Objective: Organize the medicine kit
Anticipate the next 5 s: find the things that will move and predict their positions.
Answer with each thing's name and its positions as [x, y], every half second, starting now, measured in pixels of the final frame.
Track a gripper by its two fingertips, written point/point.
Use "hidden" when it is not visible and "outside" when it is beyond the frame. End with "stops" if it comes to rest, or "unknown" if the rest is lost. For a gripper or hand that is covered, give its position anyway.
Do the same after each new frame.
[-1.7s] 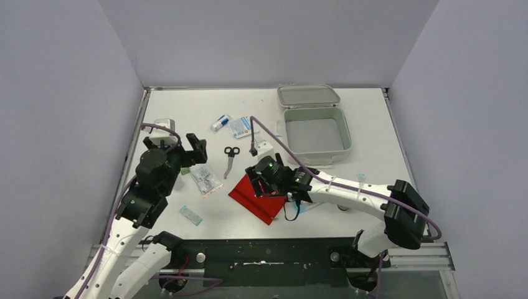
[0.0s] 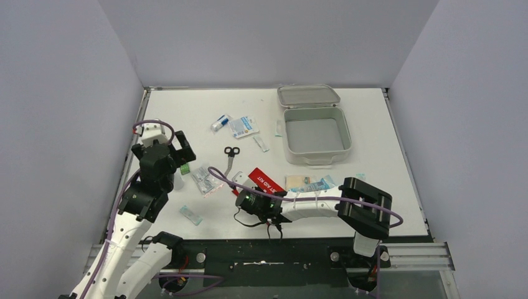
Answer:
red first aid pouch: [262, 195] [262, 197] [263, 195] [264, 194] [267, 189] [268, 191] [268, 189] [270, 188] [271, 188] stops
left gripper: [194, 154]/[181, 131] [201, 148]/[187, 133] [200, 152]/[187, 135] [196, 156]/[185, 137] [200, 157]/[189, 139] [212, 162]/[198, 143] [207, 160]/[195, 141] [201, 158]/[190, 140] [195, 157]/[185, 139] [198, 157]/[187, 139] [207, 158]/[193, 141]
right gripper: [255, 214]/[245, 197] [261, 198]/[251, 178] [260, 205]/[251, 186] [257, 215]/[248, 197] [258, 210]/[249, 194] [259, 204]/[250, 185] [258, 206]/[249, 191] [256, 206]/[249, 191] [255, 205]/[249, 192] [256, 205]/[251, 193] [259, 204]/[252, 191]

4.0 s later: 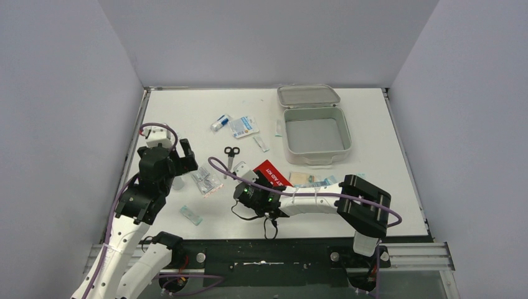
left gripper: [195, 157]/[185, 139] [198, 157]/[187, 139] [207, 159]/[193, 141] [214, 164]/[199, 144] [215, 166]/[200, 145] [212, 164]/[198, 144] [212, 164]/[198, 143] [217, 166]/[201, 145] [225, 171]/[207, 148] [233, 174]/[212, 150] [234, 172]/[211, 148]
right gripper: [255, 205]/[249, 192] [256, 205]/[251, 193] [259, 204]/[253, 191] [261, 204]/[253, 189] [260, 205]/[252, 191] [258, 205]/[253, 192] [258, 205]/[253, 194] [262, 205]/[256, 193] [270, 202]/[263, 188] stops

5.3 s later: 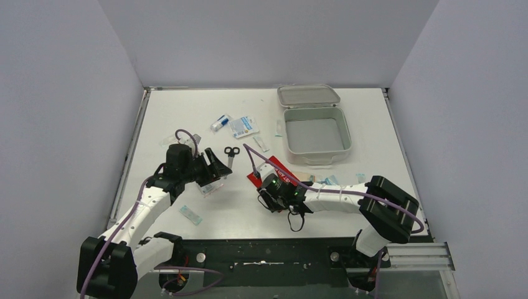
red first aid pouch: [276, 183] [274, 183] [267, 181] [262, 179] [260, 182] [259, 185] [256, 185] [249, 180] [236, 162] [231, 161] [230, 162]
left gripper: [232, 172]/[209, 148] [233, 174]/[209, 151] [239, 172]/[212, 150] [245, 171]/[217, 150] [248, 175]/[232, 161] [252, 178]/[247, 174] [249, 179]/[248, 176] [243, 175]/[242, 172] [233, 158]/[232, 156] [229, 158]/[228, 155] [227, 160]/[227, 157]
right gripper: [267, 199]/[262, 190] [265, 192]/[263, 187] [257, 189]/[256, 185] [250, 188]/[249, 184] [250, 189]/[249, 186] [251, 191]/[250, 188] [258, 188]/[258, 181] [276, 180]/[278, 166] [312, 168]/[314, 152] [351, 171]/[345, 159] [371, 177]/[358, 168]

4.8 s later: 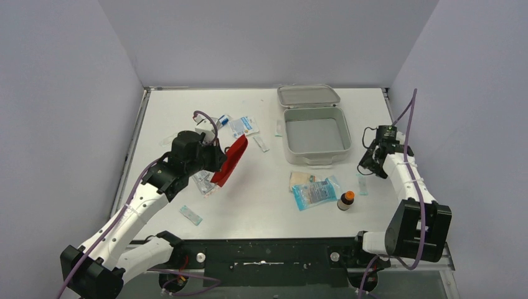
red first aid pouch: [229, 161] [231, 163] [231, 163] [229, 162] [224, 161] [225, 163] [234, 164] [239, 159] stops
teal bandage strip: [361, 183] [361, 183] [362, 183] [364, 182] [365, 181] [365, 171] [346, 151] [278, 156] [245, 158] stops
left gripper: [227, 159]/[226, 156] [228, 161]/[227, 159] [227, 161]/[227, 159] [226, 160]/[225, 158] [221, 159]/[220, 157] [222, 160]/[221, 158] [230, 160]/[229, 158] [235, 156]/[234, 153] stops
right gripper: [372, 173]/[361, 164] [369, 181]/[355, 172] [366, 181]/[357, 177] [365, 179]/[362, 178] [366, 178]/[363, 177] [366, 167]/[363, 166] [347, 150]/[346, 147] [279, 154]/[278, 151] [247, 155]/[246, 153] [245, 152]/[244, 149] [246, 150]/[244, 145]

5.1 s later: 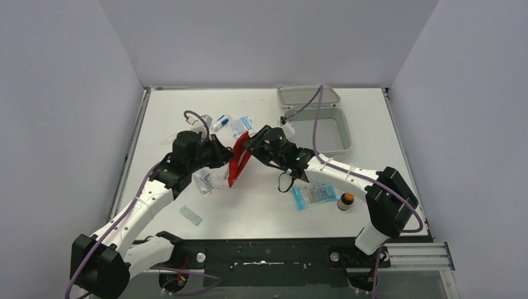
red first aid pouch: [240, 158] [231, 157] [220, 155] [219, 156] [219, 156] [219, 156] [220, 156] [221, 158] [225, 155] [233, 154] [232, 152]
teal bandage strip: hidden hidden [261, 143] [261, 143] [261, 143] [261, 143] [261, 144] [257, 152] [248, 153] [236, 150] [234, 164]
left gripper: [234, 155]/[233, 153] [226, 155]/[225, 152] [216, 154]/[215, 151] [215, 154]/[214, 152] [215, 154]/[214, 152] [215, 154]/[214, 152] [215, 155]/[214, 152] [216, 157]/[215, 154] [221, 154]/[220, 151] [227, 151]/[226, 149] [228, 150]/[228, 148]
right gripper: [247, 149]/[244, 144] [255, 145]/[250, 140] [265, 139]/[256, 137] [264, 143]/[254, 141] [264, 146]/[256, 145] [264, 148]/[258, 147] [263, 149]/[260, 148] [258, 151]/[257, 148] [248, 149]/[247, 146] [236, 147]/[235, 144] [230, 153]/[229, 150]

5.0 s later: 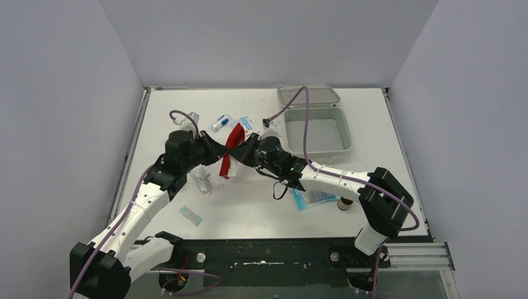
red first aid pouch: [232, 152] [232, 157] [231, 157] [232, 156] [233, 156] [234, 157] [235, 159] [233, 158] [226, 158] stops
teal bandage strip: [233, 164] [234, 166] [234, 165] [234, 165] [235, 158] [237, 150] [237, 154] [236, 157] [230, 157] stops
left gripper: [229, 150]/[228, 148] [227, 154]/[226, 152] [226, 153]/[225, 151] [228, 153]/[227, 150] [228, 152]/[228, 150] [229, 152]/[229, 150] [230, 154]/[229, 152] [228, 154]/[227, 152] [222, 156]/[221, 153] stops
right gripper: [230, 153]/[229, 150] [236, 149]/[233, 141] [240, 154]/[241, 147] [235, 170]/[236, 166] [235, 165]/[236, 162] [237, 156]/[237, 153] [238, 152]/[237, 148] [239, 153]/[239, 148] [264, 136]/[258, 132] [271, 132]/[262, 129] [275, 134]/[266, 132]

